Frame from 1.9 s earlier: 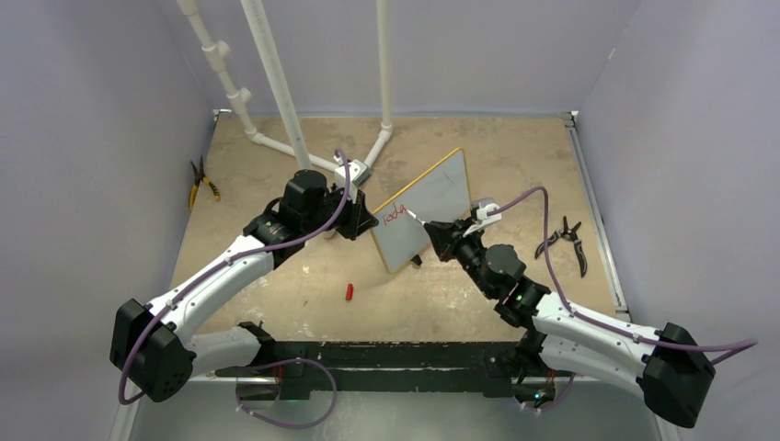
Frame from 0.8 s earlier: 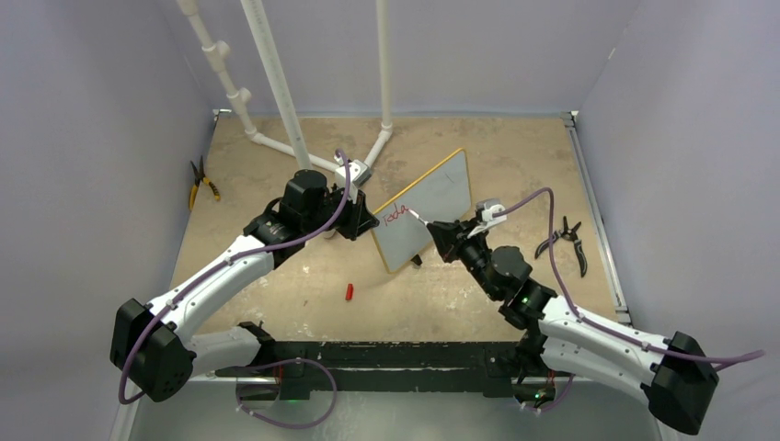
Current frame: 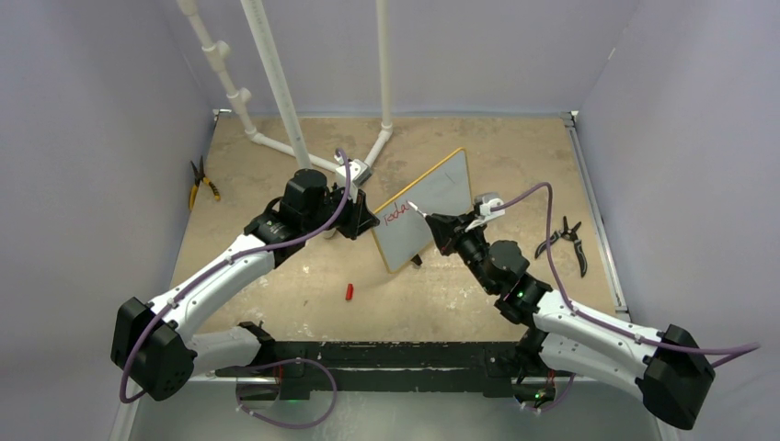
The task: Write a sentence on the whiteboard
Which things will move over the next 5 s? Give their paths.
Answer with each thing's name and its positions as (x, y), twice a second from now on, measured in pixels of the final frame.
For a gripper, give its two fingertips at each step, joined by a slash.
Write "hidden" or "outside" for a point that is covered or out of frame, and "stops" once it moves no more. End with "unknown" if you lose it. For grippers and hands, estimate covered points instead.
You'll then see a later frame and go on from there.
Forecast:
white marker with red tip: (427, 217) (429, 220) (432, 215) (431, 213) (429, 220) (426, 227) (424, 232) (432, 214) (435, 206) stops
robot's right gripper: (428, 214)/(431, 214) (432, 219)/(434, 218) (434, 212)/(437, 211) (433, 211)/(436, 210) (431, 217)/(433, 217) (427, 224)/(429, 223) (425, 233)/(427, 232) (435, 208)/(438, 208) stops

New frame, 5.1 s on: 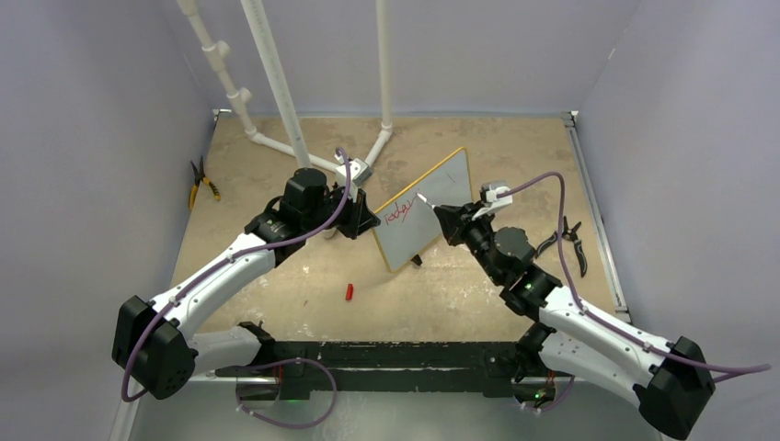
white marker with red tip: (435, 210) (444, 207) (440, 205) (438, 205) (438, 211) (440, 213) (445, 210) (453, 206) (460, 202) (475, 194) (486, 190)
robot's left gripper: (378, 219)/(380, 221) (378, 219)/(380, 221) (378, 219)/(380, 221) (378, 219)/(380, 220) (378, 219)/(380, 220) (378, 219)/(379, 220) (378, 219)/(379, 220) (378, 219)/(380, 220) (372, 216)/(383, 226) (381, 179)/(402, 195) (417, 179)/(433, 191)
robot's right gripper: (437, 206)/(440, 205) (445, 204)/(448, 204) (443, 202)/(445, 202) (439, 202)/(442, 201) (439, 211)/(442, 210) (443, 209)/(446, 208) (442, 210)/(445, 209) (439, 214)/(441, 213) (452, 206)/(454, 206) (478, 190)/(480, 190) (490, 188)/(492, 188)

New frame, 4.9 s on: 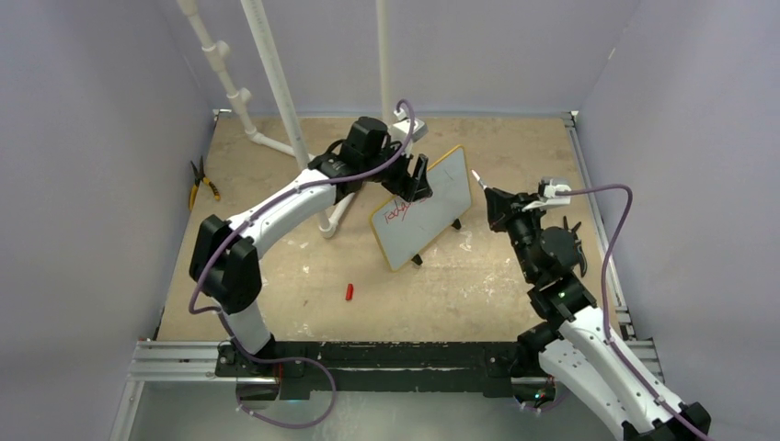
white marker with red tip: (485, 190) (489, 193) (493, 196) (490, 206) (469, 214) (441, 232) (422, 244) stops
robot's left gripper: (412, 178)/(431, 192) (430, 188)/(432, 189) (431, 195)/(433, 197) (420, 190)/(432, 203) (412, 183)/(426, 199) (406, 191)/(411, 196) stops
robot's right gripper: (489, 187)/(492, 187) (493, 193)/(495, 193) (494, 194)/(497, 194) (493, 204)/(495, 203) (470, 211)/(472, 211) (440, 230)/(442, 228) (422, 241)/(424, 239) stops

